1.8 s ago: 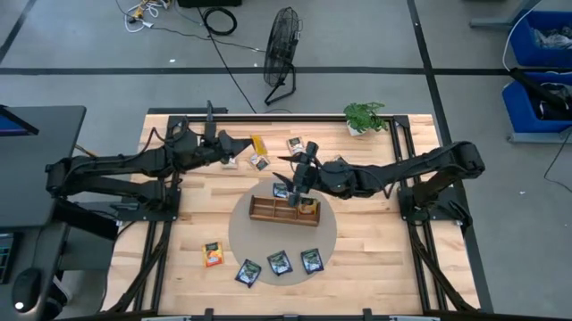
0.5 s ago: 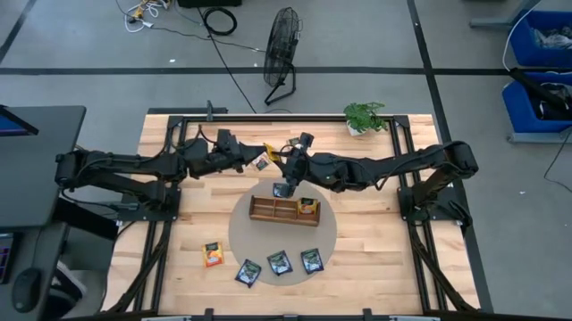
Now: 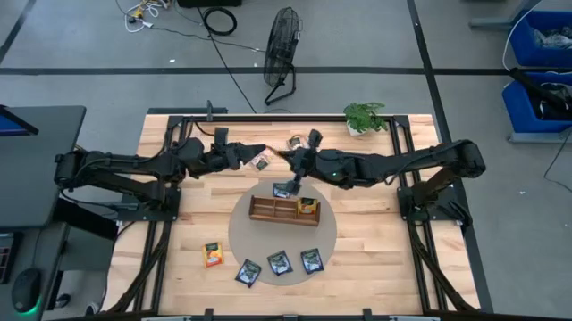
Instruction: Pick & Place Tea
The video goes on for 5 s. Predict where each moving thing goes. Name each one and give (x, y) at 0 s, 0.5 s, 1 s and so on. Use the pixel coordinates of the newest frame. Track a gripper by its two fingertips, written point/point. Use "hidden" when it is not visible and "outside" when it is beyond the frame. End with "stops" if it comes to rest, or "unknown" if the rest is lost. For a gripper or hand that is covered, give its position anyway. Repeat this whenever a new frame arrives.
yellow tea packet: (273, 152) (284, 163) (278, 164) (273, 165) (274, 172) (274, 181) (274, 179) (277, 178) (286, 183) (302, 201) (306, 206)
robot's left gripper: (266, 147)/(266, 147) (266, 157)/(266, 164) (270, 166)/(270, 173) (270, 169)/(270, 170) (269, 180)/(269, 180) (267, 182)/(267, 182) (266, 182)/(266, 182) (266, 183)/(266, 183) (261, 174)/(262, 179) (255, 171)/(255, 176) (255, 171)/(255, 175)
robot's right gripper: (279, 151)/(279, 151) (287, 164)/(287, 164) (279, 162)/(279, 162) (275, 162)/(275, 162) (287, 173)/(289, 167) (287, 169)/(290, 157) (274, 178)/(278, 167) (276, 172)/(276, 172) (294, 174)/(294, 174) (305, 195)/(305, 195) (311, 202)/(311, 202)

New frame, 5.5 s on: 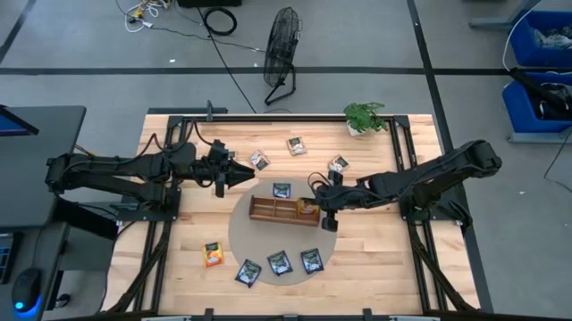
yellow tea packet: (213, 254) (213, 254) (213, 254) (213, 254) (213, 254) (213, 254) (213, 254) (213, 254) (214, 253) (218, 248) (223, 243)
robot's left gripper: (255, 171)/(255, 175) (255, 171)/(255, 175) (254, 172)/(255, 176) (252, 185)/(252, 188) (227, 222)/(228, 226) (214, 235)/(214, 241) (211, 237)/(212, 250) (212, 238)/(213, 250) (215, 235)/(216, 246) (218, 242)/(218, 243) (222, 237)/(222, 237)
robot's right gripper: (312, 203)/(312, 203) (312, 199)/(312, 199) (309, 205)/(309, 203) (308, 209)/(310, 196) (312, 205)/(315, 189) stops

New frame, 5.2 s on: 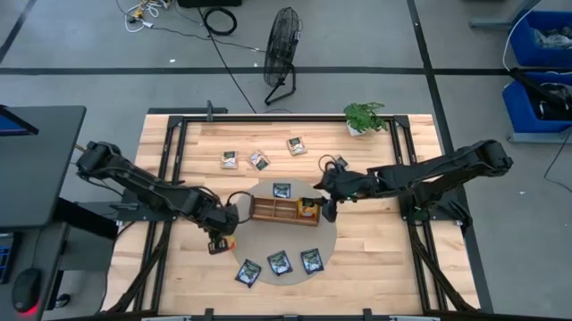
yellow tea packet: (225, 241) (239, 224) (252, 208) (265, 192) (269, 192) (275, 186) (292, 155) (295, 144) (288, 144) stops
robot's left gripper: (225, 230)/(225, 230) (240, 202)/(240, 202) (262, 180)/(262, 180) (264, 180)/(264, 180) (266, 180)/(266, 180) (269, 179)/(270, 182) (274, 161)/(275, 171) (276, 142)/(279, 153) (279, 138)/(281, 148) (280, 146)/(280, 155) (280, 143)/(280, 150)
robot's right gripper: (309, 200)/(313, 187) (297, 190)/(300, 179) (281, 190)/(285, 181) (272, 193)/(278, 184) (272, 186)/(276, 182) (276, 184)/(276, 184) (300, 153)/(300, 153) (304, 142)/(304, 142) (297, 140)/(297, 140) (302, 137)/(302, 137) (298, 140)/(298, 140)

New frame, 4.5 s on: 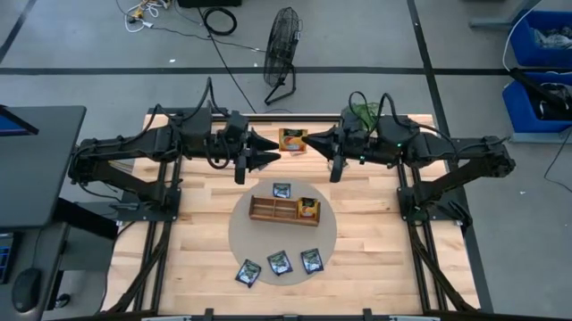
yellow tea packet: (293, 140) (289, 141) (290, 140) (285, 159) (290, 171) (291, 173) (292, 172) (293, 171) (303, 171) (311, 181) (307, 197)
robot's left gripper: (280, 146)/(280, 155) (280, 143)/(280, 150) (280, 149)/(280, 149) (273, 165)/(273, 165) (278, 176)/(278, 176) (280, 177)/(280, 177) (281, 176)/(281, 176) (281, 176)/(281, 176) (276, 169)/(278, 179) (276, 151)/(277, 162) (257, 154)/(257, 162)
robot's right gripper: (302, 137)/(302, 137) (298, 140)/(298, 140) (298, 140)/(298, 139) (311, 167)/(311, 160) (304, 159)/(305, 145) (294, 169)/(295, 157) (293, 172)/(293, 163) (294, 169)/(294, 168) (309, 164)/(309, 164) (310, 177)/(310, 177) (306, 198)/(306, 198)

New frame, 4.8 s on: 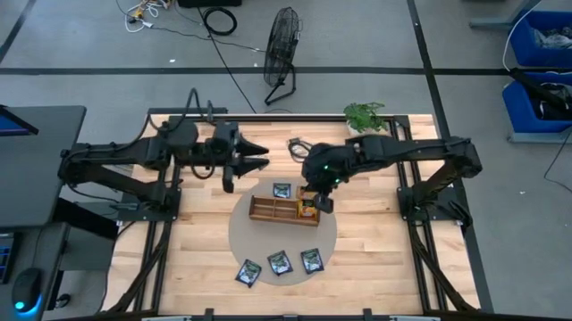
yellow tea packet: (307, 195) (307, 201) (307, 206) (308, 210) (308, 210) (308, 210) (308, 210) hidden hidden (308, 210) (308, 210)
robot's left gripper: (268, 150)/(268, 159) (247, 154)/(247, 162) (245, 155)/(246, 162) (245, 156)/(246, 163) (245, 155)/(246, 162) (245, 156)/(246, 163) (245, 164)/(245, 171) stops
robot's right gripper: (305, 191)/(305, 191) (306, 204)/(306, 203) (307, 205)/(307, 205) (308, 206)/(308, 205) (304, 212)/(306, 205) (300, 191)/(303, 185) (312, 220)/(310, 213) (313, 243)/(309, 234) (307, 258)/(302, 245) (307, 260)/(300, 248) (306, 256)/(303, 250)

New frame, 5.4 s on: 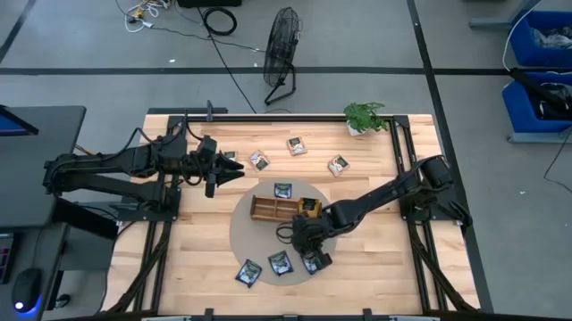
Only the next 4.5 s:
robot's left gripper: (244, 167)/(245, 173) (244, 167)/(244, 174) (243, 168)/(244, 174) (243, 168)/(244, 174) (243, 168)/(244, 174) (243, 168)/(244, 174) (243, 170)/(244, 174) (246, 172)/(247, 174) (256, 174)/(260, 178) (261, 175)/(264, 178)
robot's right gripper: (299, 250)/(299, 249) (311, 265)/(308, 259) (311, 264)/(302, 247) (309, 261)/(302, 248) (306, 255)/(305, 255) (293, 241)/(293, 241) (275, 194)/(275, 194) (264, 162)/(264, 162) (263, 161)/(263, 161) (262, 166)/(262, 166)

